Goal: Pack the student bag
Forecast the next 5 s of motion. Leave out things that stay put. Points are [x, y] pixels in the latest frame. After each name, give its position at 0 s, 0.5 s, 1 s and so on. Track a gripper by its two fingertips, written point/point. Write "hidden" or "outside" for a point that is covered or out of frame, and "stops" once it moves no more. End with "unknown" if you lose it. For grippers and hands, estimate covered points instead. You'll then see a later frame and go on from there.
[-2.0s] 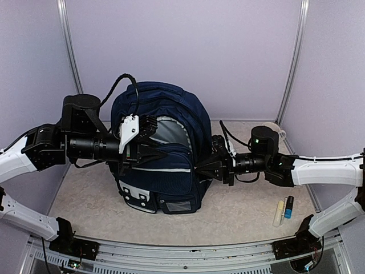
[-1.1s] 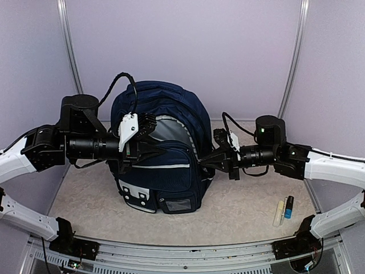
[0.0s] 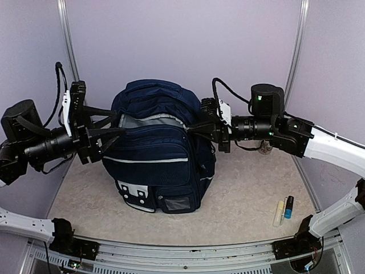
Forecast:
robot's left gripper: [119, 115]/[127, 132] [103, 139]/[116, 147] [113, 119]/[124, 125] [168, 118]/[178, 141] [172, 117]/[180, 132] [169, 114]/[183, 142] [177, 127]/[178, 130] [175, 129]/[177, 132] [173, 129]/[175, 132] [171, 128]/[173, 131] [173, 123]/[179, 133]
robot's right gripper: [189, 129]/[189, 129] [188, 125]/[189, 124] [182, 129]/[181, 128] [176, 126]/[176, 125] [176, 126]/[176, 125] [177, 126]/[177, 125] [179, 126]/[179, 126] [182, 129]/[182, 119] [199, 136]/[200, 117] [194, 148]/[205, 120] [186, 148]/[189, 138]

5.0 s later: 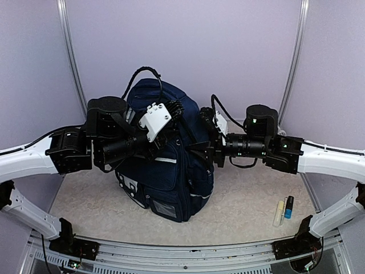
navy blue backpack: [164, 150] [163, 150] [161, 150] [160, 149] [159, 148] stops
robot's left gripper: [173, 124]/[178, 133] [177, 125]/[178, 127] [145, 118]/[146, 119] [140, 110]/[140, 110] [155, 109]/[156, 109] [150, 109]/[151, 110] [150, 110]/[151, 111] [148, 98]/[150, 99] [138, 107]/[147, 116] [137, 118]/[146, 119] [149, 124]/[155, 123]
robot's right gripper: [186, 148]/[189, 138] [188, 146]/[190, 140] [195, 141]/[196, 140] [202, 138]/[205, 126] [164, 137]/[169, 123] [153, 133]/[165, 117] [155, 124]/[155, 123] stops

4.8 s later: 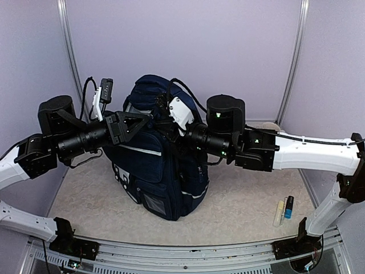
navy blue backpack: [157, 147] [157, 147] [158, 147] [166, 150] [170, 152] [172, 153] [174, 154] [181, 153] [188, 152] [190, 151] [185, 157]
robot's left gripper: [141, 119]/[147, 118] [151, 125]/[157, 124] [154, 126]/[154, 126] [134, 115]/[134, 115] [122, 125]/[123, 126] [123, 128]/[124, 128] [118, 131]/[119, 132] [122, 147]/[122, 147] [131, 172]/[131, 173] [135, 179]/[141, 182] [143, 144]/[145, 172]
robot's right gripper: [155, 126]/[156, 125] [156, 126]/[156, 125] [160, 126]/[161, 125] [180, 135]/[181, 134] [212, 133]/[212, 132] [165, 133]/[164, 105] [146, 138]/[146, 130] [174, 126]/[174, 125] [189, 118]/[190, 117] [194, 116]/[194, 114] [187, 132]/[187, 131]

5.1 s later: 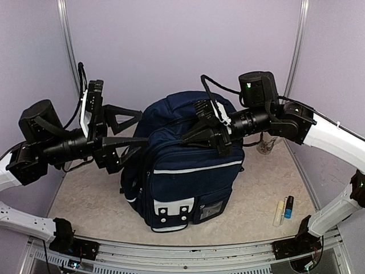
navy blue backpack: [182, 160] [179, 166] [178, 165] [157, 162] [168, 164] [167, 162] [161, 157] [167, 153] stops
robot's left gripper: [142, 116]/[148, 142] [148, 120]/[158, 141] [151, 142]/[153, 147] [121, 136]/[122, 136] [148, 145]/[150, 147] [142, 137]/[144, 138] [144, 133]/[146, 133] [160, 131]/[162, 132] [163, 134]/[165, 135] [162, 134]/[164, 134] [157, 134]/[159, 135]
robot's right gripper: [181, 143]/[181, 142] [177, 154]/[177, 152] [173, 147]/[173, 146] [176, 136]/[175, 119] [151, 201]/[146, 178] [165, 165]/[166, 144] [171, 138]/[173, 118] [190, 157]/[192, 136] [182, 196]/[178, 177] [184, 184]/[177, 173] [188, 170]/[182, 163]

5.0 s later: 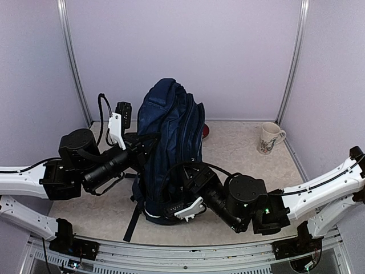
navy blue backpack: [169, 153] [167, 153] [168, 153] [167, 153] [166, 154] [159, 158] [159, 156] [157, 158] [156, 157] stops
robot's left gripper: [157, 134]/[159, 135] [152, 136]/[154, 136] [153, 136]/[155, 137] [152, 135]/[154, 135] [150, 137]/[151, 138] [127, 136]/[135, 145] [139, 117]/[157, 134] [153, 126]/[156, 129] [139, 125]/[141, 126] stops
robot's right gripper: [188, 170]/[182, 163] [184, 166]/[180, 158] [183, 158]/[181, 150] [177, 142]/[177, 141] [196, 104]/[196, 103] [197, 107]/[197, 106] [193, 107]/[194, 107] [194, 106]/[195, 106] [209, 125]/[209, 125] [216, 132]/[224, 134] [257, 176]/[270, 178]

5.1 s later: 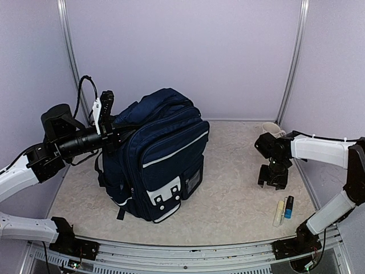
pale yellow highlighter: [278, 214] [278, 214] [275, 212] [261, 202] [226, 163] [172, 97] [170, 106] [173, 104] [174, 116] hidden hidden
robot's right gripper: [262, 185]/[275, 188] [269, 203]/[284, 206] [267, 211]/[278, 216] [261, 208]/[265, 209] [232, 145]/[235, 146] [168, 102]/[169, 97] [169, 114]/[169, 108] [170, 116]/[170, 110] [177, 130]/[177, 120] [183, 129]/[187, 111] [259, 156]/[274, 159]

